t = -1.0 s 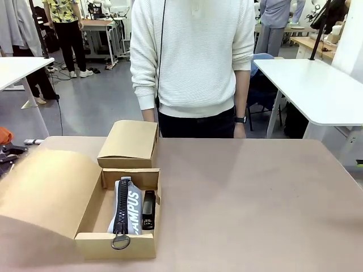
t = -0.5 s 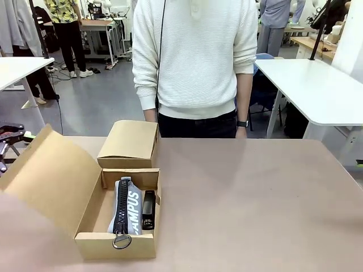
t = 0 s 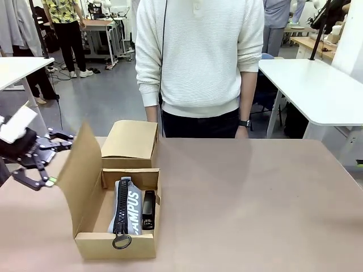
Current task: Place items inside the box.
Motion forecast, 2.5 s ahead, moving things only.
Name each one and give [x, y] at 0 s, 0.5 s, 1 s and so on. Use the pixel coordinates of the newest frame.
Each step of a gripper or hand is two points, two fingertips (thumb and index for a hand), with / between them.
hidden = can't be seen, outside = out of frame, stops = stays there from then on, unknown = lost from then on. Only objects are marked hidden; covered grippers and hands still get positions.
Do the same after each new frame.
cardboard box with long hinged lid: [110, 201] [121, 209] stops
human hand on the left: [159, 139]/[155, 148] [176, 139]/[172, 148] [175, 139]/[171, 148] stops
human hand on the right: [235, 144]/[238, 153] [242, 143]/[245, 152] [242, 143]/[244, 152] stops
robot's left gripper: [66, 185]/[84, 154] [94, 206]/[114, 179] [98, 209]/[117, 183] [69, 184]/[88, 161] outside/[16, 141] outside/[9, 141]

